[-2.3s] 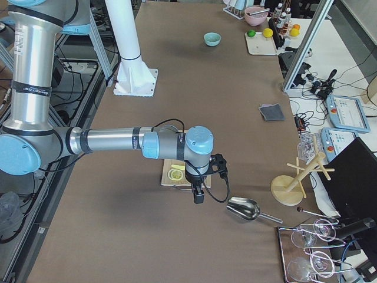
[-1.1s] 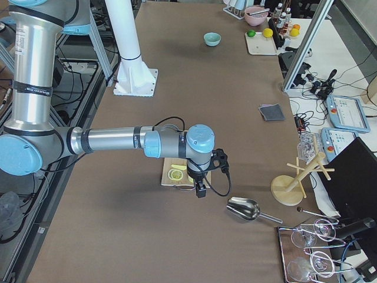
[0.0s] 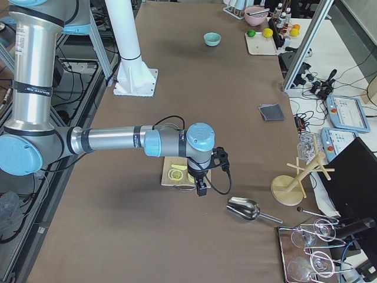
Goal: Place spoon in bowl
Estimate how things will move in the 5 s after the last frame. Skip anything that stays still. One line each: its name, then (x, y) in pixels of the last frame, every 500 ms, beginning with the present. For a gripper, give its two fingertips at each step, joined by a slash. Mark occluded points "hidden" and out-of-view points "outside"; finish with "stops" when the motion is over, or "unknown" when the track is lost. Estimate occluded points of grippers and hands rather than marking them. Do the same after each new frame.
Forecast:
light green bowl: (212, 39) (212, 39) (212, 39) (212, 39) (212, 39) (212, 39) (212, 39) (213, 40) (214, 40) (214, 49) (215, 59)
robot's left gripper: outside outside outside (213, 0)/(210, 4) (216, 14)/(213, 19) (216, 25)/(213, 29) (216, 31)/(214, 35) (215, 36)/(214, 38) (215, 37)/(215, 37) (216, 42)/(216, 42) (213, 56)/(213, 56)
robot's right gripper: (194, 172)/(200, 192) (194, 167)/(199, 186) (196, 159)/(202, 179) (196, 150)/(203, 169) (198, 143)/(205, 161) (198, 137)/(205, 154) (198, 135)/(205, 151) (199, 134)/(206, 150) (200, 131)/(207, 148) (204, 125)/(209, 141) (205, 124)/(209, 139)

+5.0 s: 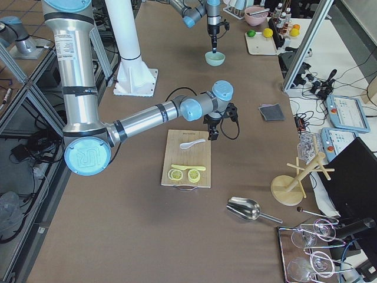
white spoon: (191, 144) (191, 144) (191, 144) (191, 144) (191, 144) (191, 144) (196, 126) (200, 108) (203, 89) (204, 80) (204, 80)
light green bowl: (215, 58) (210, 64) (206, 70) (202, 76) stops
robot's left gripper: (213, 54)/(213, 54) (207, 66)/(207, 66) (203, 70)/(203, 70) (201, 72)/(201, 72) (200, 72)/(200, 72) (201, 71)/(201, 72) (202, 60)/(202, 65) (206, 47)/(204, 53) (208, 37)/(205, 43) (208, 34)/(205, 39) (208, 34)/(205, 39)
robot's right gripper: (205, 124)/(210, 139) (200, 127)/(205, 140) (200, 136)/(205, 147) (199, 137)/(203, 146) (197, 138)/(201, 147) (197, 141)/(198, 143) (201, 127)/(202, 130) (209, 100)/(210, 102) (212, 84)/(211, 86) (209, 79)/(208, 81) (211, 78)/(209, 82)

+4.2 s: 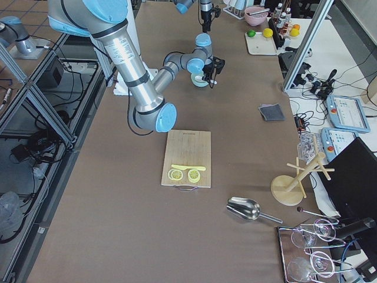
robot's left gripper: (208, 34)/(205, 39) (208, 34)/(205, 39) (208, 34)/(205, 39) (213, 26)/(210, 31) (220, 10)/(216, 14) (215, 2)/(211, 6) outside/(209, 3) outside/(207, 2) outside/(206, 1) stops
robot's right gripper: (210, 81)/(209, 83) (210, 79)/(208, 81) (212, 76)/(208, 83) (215, 85)/(211, 97) (219, 117)/(219, 131) (214, 151)/(217, 168) (208, 172)/(212, 192) (207, 173)/(210, 193) (205, 172)/(209, 192) (203, 170)/(206, 190) (202, 167)/(205, 187)

